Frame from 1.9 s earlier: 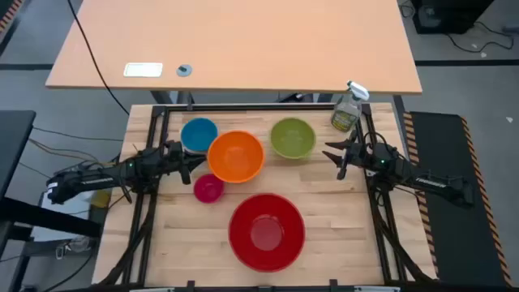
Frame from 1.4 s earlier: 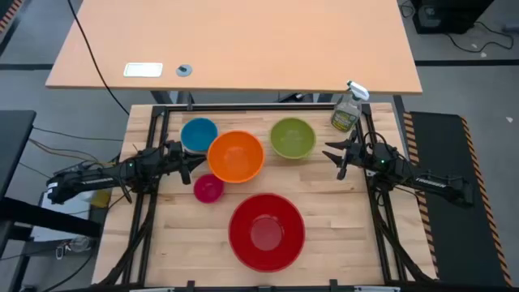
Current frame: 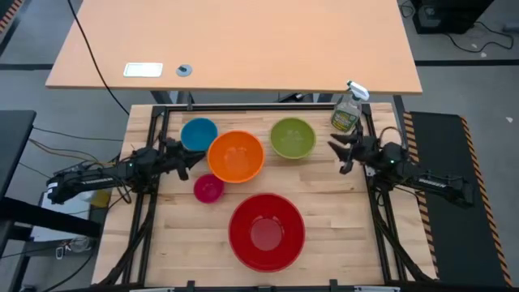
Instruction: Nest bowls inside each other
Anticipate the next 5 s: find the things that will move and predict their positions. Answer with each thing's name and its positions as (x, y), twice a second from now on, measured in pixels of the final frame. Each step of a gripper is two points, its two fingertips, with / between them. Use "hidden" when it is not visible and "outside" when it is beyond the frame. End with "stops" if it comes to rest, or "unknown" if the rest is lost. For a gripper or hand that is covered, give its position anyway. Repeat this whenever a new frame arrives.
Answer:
orange bowl: (236, 157) (236, 157) (236, 157) (236, 157) (236, 157) (236, 157) (236, 157) (237, 156) (239, 156) (242, 157) (249, 166)
robot's left gripper: (205, 152)/(205, 154) (202, 147)/(202, 148) (191, 134)/(190, 135) (199, 143)/(199, 143) (208, 145)/(209, 146) (199, 140)/(203, 142) (199, 139)/(203, 141) (199, 141)/(203, 143) (199, 141)/(203, 143) (199, 141)/(203, 144) (204, 138)/(207, 142)
robot's right gripper: (328, 140)/(331, 134) (339, 123)/(338, 123) (343, 118)/(341, 119) (321, 115)/(322, 116) (292, 132)/(295, 130) (261, 142)/(266, 133) (247, 140)/(252, 132) (250, 140)/(252, 135) (250, 139)/(250, 138) (253, 130)/(253, 130) (257, 135)/(257, 135)

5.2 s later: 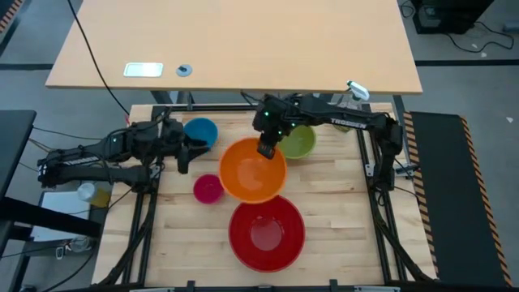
orange bowl: (252, 170) (264, 211) (268, 229) stops
robot's right gripper: (259, 146)/(259, 145) (260, 191)/(260, 190) (262, 198)/(262, 197) (265, 203)/(265, 200) (269, 204)/(270, 193) (272, 195)/(276, 180) (292, 172)/(300, 164) (311, 147)/(323, 146) (305, 142)/(316, 142) (305, 145)/(311, 145) (304, 144)/(305, 145)

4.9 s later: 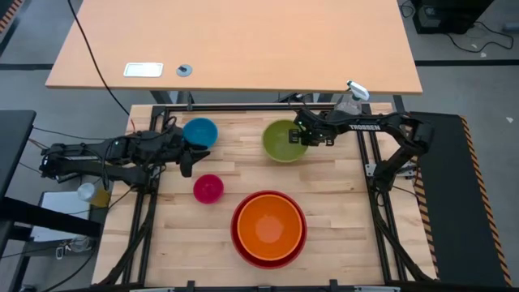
green bowl: (285, 140) (278, 154) (270, 167) (263, 181) (266, 204) (269, 218) (270, 225) stops
robot's left gripper: (207, 148)/(210, 152) (207, 148)/(210, 152) (207, 149)/(209, 153) (206, 147)/(209, 151) (206, 147)/(209, 151) (206, 147)/(209, 151) (206, 147)/(209, 151) (206, 147)/(209, 151) (206, 148)/(208, 153) (199, 152)/(202, 156) (195, 150)/(198, 153)
robot's right gripper: (304, 144)/(304, 144) (298, 140)/(298, 140) (280, 141)/(280, 141) (275, 166)/(276, 166) (283, 188)/(283, 188) (283, 193)/(284, 193) (280, 203)/(281, 202) (279, 210)/(282, 202) (281, 198)/(286, 185) (279, 207)/(282, 195) (279, 224)/(275, 212)

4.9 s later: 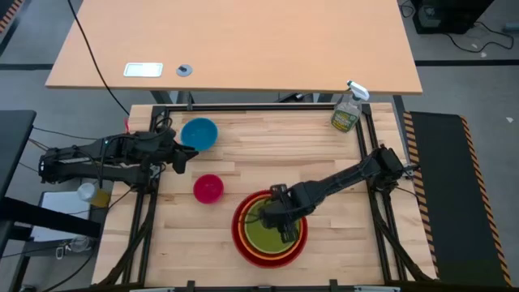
blue bowl: (199, 135) (199, 135) (199, 135) (199, 135) (199, 135) (199, 135) (200, 135) (205, 135) (220, 147) (235, 159) (257, 197)
robot's left gripper: (195, 149)/(198, 152) (191, 153)/(195, 155) (178, 145)/(186, 146) (179, 136)/(188, 136) (182, 139)/(191, 138) (185, 141)/(193, 141) (188, 141)/(190, 141) (192, 137)/(192, 137) (203, 139)/(203, 139) (226, 153)/(226, 153) (253, 182)/(253, 182)
robot's right gripper: (278, 221)/(276, 209) (277, 208)/(277, 196) (280, 174)/(282, 163) (284, 166)/(285, 155) (281, 166)/(281, 155) (278, 165)/(279, 154) (278, 163)/(278, 152) (278, 164)/(279, 152) (284, 159)/(285, 148) (293, 152)/(296, 143) (310, 136)/(317, 129)

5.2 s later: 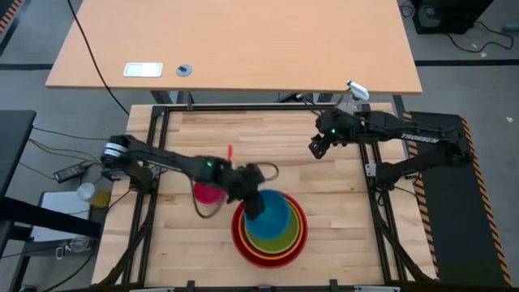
blue bowl: (267, 215) (269, 217) (270, 219) (271, 221) stops
small pink bowl: (208, 188) (208, 188) (208, 188) (208, 188) (208, 188) (208, 188) (208, 188) (208, 188) (217, 190) (230, 193) (244, 196)
robot's left gripper: (262, 197)/(262, 197) (270, 205)/(271, 206) (266, 200)/(268, 212) (273, 204)/(269, 218) (268, 216)/(264, 226) (267, 189)/(264, 200) (229, 174)/(228, 184) (209, 168)/(211, 177) (205, 175)/(206, 180) (209, 175)/(209, 176) (241, 178)/(241, 178)
robot's right gripper: (312, 139)/(319, 133) (306, 144)/(313, 137) (305, 144)/(312, 137) (303, 143)/(310, 136) (296, 145)/(303, 138) (295, 146)/(302, 139) (295, 150)/(302, 143) (294, 149)/(300, 142) (293, 149)/(300, 142) (293, 149)/(300, 142) (300, 151)/(306, 145)

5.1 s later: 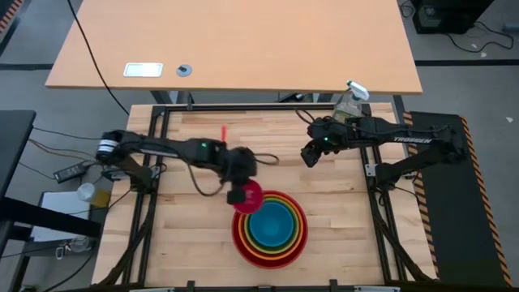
small pink bowl: (247, 196) (255, 205) (264, 214) (272, 223) stops
robot's left gripper: (249, 182)/(249, 182) (274, 209)/(274, 210) (277, 212)/(276, 216) (275, 202)/(272, 217) (276, 211)/(271, 222) (274, 216)/(269, 225) (283, 205)/(279, 215) (282, 205)/(278, 215) (267, 189)/(265, 200) (238, 164)/(239, 173) (206, 144)/(209, 150)
robot's right gripper: (302, 151)/(308, 145) (313, 139)/(321, 133) (311, 144)/(319, 138) (313, 143)/(320, 137) (312, 141)/(319, 136) (311, 141)/(318, 136) (309, 140)/(317, 135) (308, 140)/(316, 134) (311, 144)/(318, 138) (310, 151)/(313, 147) (329, 143)/(330, 142)

